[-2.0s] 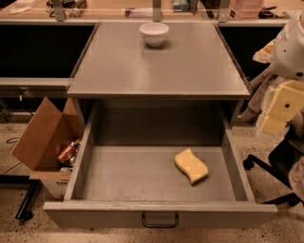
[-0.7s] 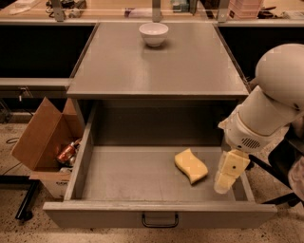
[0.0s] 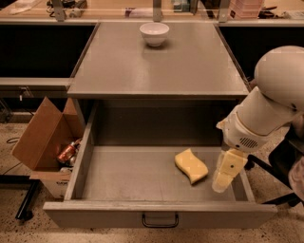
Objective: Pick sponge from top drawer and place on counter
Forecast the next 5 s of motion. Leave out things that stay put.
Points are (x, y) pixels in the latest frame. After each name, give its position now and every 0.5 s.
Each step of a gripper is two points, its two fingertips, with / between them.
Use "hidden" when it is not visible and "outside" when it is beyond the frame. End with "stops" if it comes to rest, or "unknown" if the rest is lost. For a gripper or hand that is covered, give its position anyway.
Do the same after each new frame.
yellow sponge: (191, 166) (191, 166) (191, 166) (191, 166) (191, 166) (191, 166) (191, 166) (191, 166) (190, 166) (188, 157) (193, 148)
robot gripper with yellow fingers: (218, 190)/(217, 126) (207, 184)/(205, 125) (196, 183)/(195, 127) (190, 185)/(189, 130) (189, 187)/(190, 135) (188, 190)/(191, 139) (189, 195)/(192, 146) (187, 192)/(194, 155) (188, 184)/(193, 161) (186, 171)/(191, 151) (191, 161)/(195, 141)

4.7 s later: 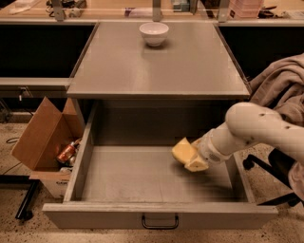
yellow sponge: (188, 154) (196, 145) (204, 135) (207, 124) (199, 100) (190, 74) (185, 64) (180, 61) (167, 56) (152, 57) (146, 61)
robot gripper with yellow fingers: (186, 167)/(190, 148) (194, 159)/(197, 137) (201, 150)/(205, 127) (205, 140)/(209, 114) (198, 116)/(201, 90) (189, 91)/(192, 64) (184, 81)/(188, 54) (178, 77)/(182, 51) (166, 72)/(169, 48) (152, 72)/(154, 48) (147, 76)/(148, 51)

